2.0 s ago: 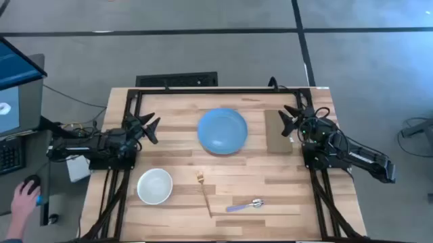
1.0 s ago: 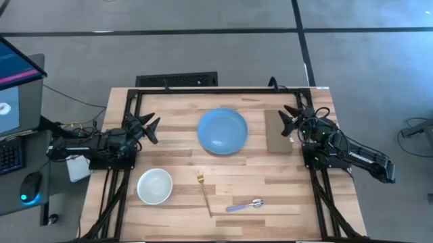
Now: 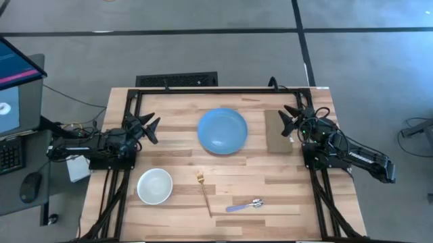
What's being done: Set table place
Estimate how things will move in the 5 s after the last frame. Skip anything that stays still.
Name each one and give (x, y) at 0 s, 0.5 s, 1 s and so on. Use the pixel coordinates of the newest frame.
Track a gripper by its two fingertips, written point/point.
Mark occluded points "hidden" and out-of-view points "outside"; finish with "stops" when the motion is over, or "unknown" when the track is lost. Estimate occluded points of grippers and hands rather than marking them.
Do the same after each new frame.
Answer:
blue plate: (223, 131) (223, 131) (223, 131) (223, 131) (223, 131) (223, 131) (223, 131) (223, 131) (223, 131) (220, 134) (220, 146)
robot's right gripper: (279, 111)/(285, 106) (279, 111)/(285, 106) (280, 109)/(285, 106) (280, 110)/(285, 106) (282, 106)/(287, 102) (268, 105)/(275, 104) (242, 110)/(250, 108) (239, 119)/(246, 116) (237, 124)/(243, 121) (238, 126)/(239, 125) (238, 134)/(238, 134)

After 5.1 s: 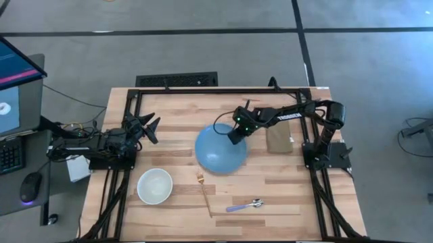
blue plate: (221, 148) (222, 153) (223, 158) (224, 163) stops
robot's left gripper: (155, 114)/(160, 118) (155, 114)/(160, 118) (155, 114)/(160, 118) (155, 114)/(160, 118) (157, 114)/(161, 118) (146, 103)/(148, 110) (156, 112)/(158, 120) (154, 136)/(156, 143) (154, 147)/(156, 154) (149, 161)/(151, 168) (150, 166)/(152, 173)
robot's right gripper: (237, 137)/(238, 137) (237, 148)/(237, 148) (235, 150)/(239, 147) (234, 136)/(238, 132) (235, 107)/(239, 102) (235, 105)/(239, 100) (231, 106)/(235, 102) (233, 100)/(238, 96) stops

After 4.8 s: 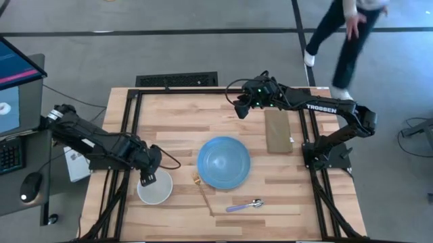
white bowl: (155, 186) (155, 186) (155, 186) (155, 186) (157, 187) (169, 178) (187, 166) (205, 155) (217, 150) (221, 155) (225, 160)
robot's left gripper: (152, 166)/(154, 172) (151, 169)/(153, 176) (152, 168)/(155, 174) (152, 171)/(153, 174) (153, 174)/(153, 174) (164, 164)/(164, 164) (184, 133)/(184, 133) (203, 128)/(203, 128) (218, 141)/(218, 141) (223, 148)/(223, 148) (223, 148)/(223, 149)
robot's right gripper: (234, 102)/(238, 98) (234, 102)/(238, 98) (234, 102)/(238, 98) (234, 102)/(238, 98) (234, 102)/(238, 98) (234, 102)/(238, 98) (235, 104)/(239, 100) (256, 99)/(262, 96) (271, 98)/(277, 95) stops

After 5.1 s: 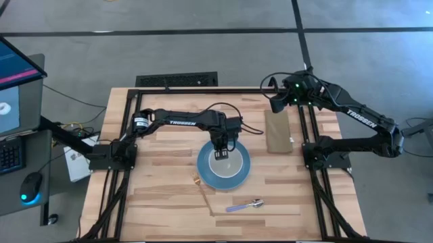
robot's left gripper: (223, 148)/(223, 149) (222, 148)/(223, 149) (221, 147)/(222, 151) (221, 138)/(222, 144) (204, 115)/(205, 122) (196, 120)/(197, 128) (188, 133)/(190, 141) (182, 137)/(184, 144) (181, 141)/(183, 147) (186, 152)/(187, 158) (192, 163)/(192, 169)
robot's right gripper: (272, 98)/(278, 95) (273, 98)/(278, 96) (273, 98)/(278, 96) (273, 98)/(278, 96) (273, 99)/(279, 96) (273, 99)/(279, 96) (273, 99)/(279, 96) (269, 95)/(274, 92) (260, 101)/(266, 98) (259, 103)/(265, 99) (258, 107)/(263, 103)

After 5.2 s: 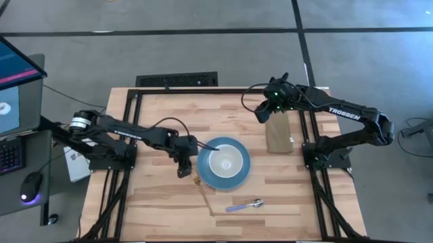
gold fork: (202, 192) (202, 192) (202, 192) (202, 192) (202, 192) (202, 192) (201, 191) (201, 190) (200, 182) (201, 164) (214, 140)
robot's left gripper: (191, 163)/(192, 169) (190, 167)/(192, 172) (194, 169)/(195, 175) (192, 170)/(193, 175) (196, 171)/(197, 177) (196, 175)/(197, 178) (197, 177)/(197, 177) (195, 176)/(195, 176) (187, 163)/(187, 163) (185, 147)/(185, 147) (198, 122)/(198, 122)
robot's right gripper: (257, 108)/(262, 104) (257, 107)/(262, 103) (257, 107)/(262, 103) (257, 107)/(262, 103) (257, 107)/(261, 103) (257, 107)/(262, 103) (257, 107)/(262, 103) (257, 108)/(262, 103) (257, 107)/(262, 103) (253, 111)/(257, 107) (243, 116)/(245, 113)

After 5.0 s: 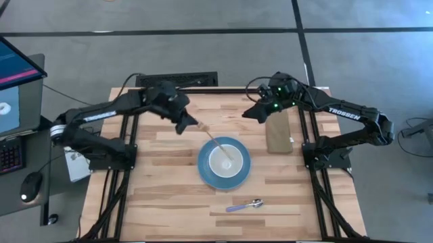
gold fork: (214, 140) (225, 132) (236, 118) (243, 112) (243, 112) (241, 112) (240, 112) (240, 111) (243, 112) (254, 118) (263, 124)
robot's left gripper: (198, 122)/(198, 122) (216, 118)/(216, 118) (221, 99)/(221, 99) (226, 97)/(226, 97) (228, 96)/(228, 96) (225, 97)/(225, 97) (224, 97)/(224, 97) (225, 96)/(225, 96) (226, 98)/(226, 98) (217, 101)/(218, 103) (210, 103)/(210, 106)
robot's right gripper: (243, 116)/(245, 113) (241, 117)/(244, 113) (243, 113)/(246, 109) (241, 113)/(245, 109) (237, 117)/(242, 110) (237, 116)/(241, 111) (238, 114)/(239, 112) (239, 113)/(240, 112) (242, 115)/(243, 114) (255, 121)/(256, 120) (261, 135)/(262, 135)

